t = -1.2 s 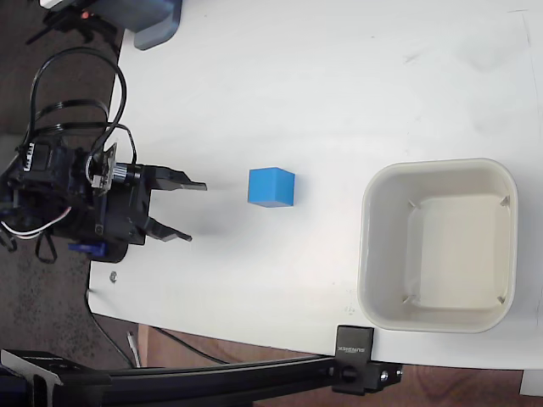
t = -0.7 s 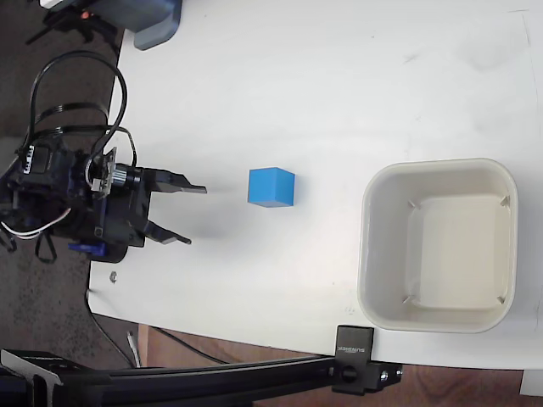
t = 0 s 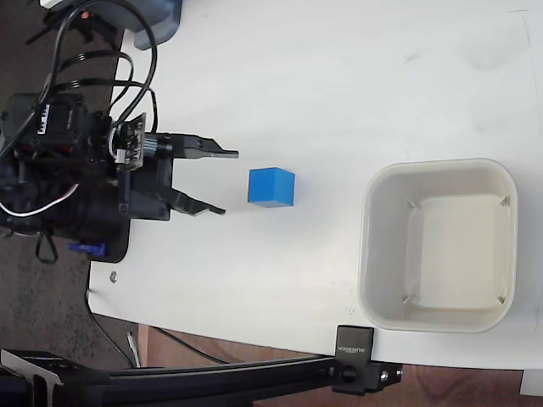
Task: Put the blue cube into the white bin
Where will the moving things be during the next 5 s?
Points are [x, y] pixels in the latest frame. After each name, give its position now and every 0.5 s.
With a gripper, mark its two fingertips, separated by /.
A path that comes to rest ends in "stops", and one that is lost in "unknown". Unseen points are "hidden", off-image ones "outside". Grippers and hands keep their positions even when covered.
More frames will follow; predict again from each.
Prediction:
blue cube: [271, 187] [271, 187] [271, 187] [271, 189] [281, 191] [339, 198] [421, 241] [481, 252] stops
black robot gripper: [238, 154]/[225, 212] [263, 154]/[249, 210] [276, 160]/[263, 213] [282, 165]/[273, 212] [294, 170]/[290, 213] [355, 172]/[353, 229] [425, 212]/[424, 273] [421, 214]/[411, 291] [251, 184]/[236, 244] [207, 183]/[191, 236] [206, 183]/[190, 235]

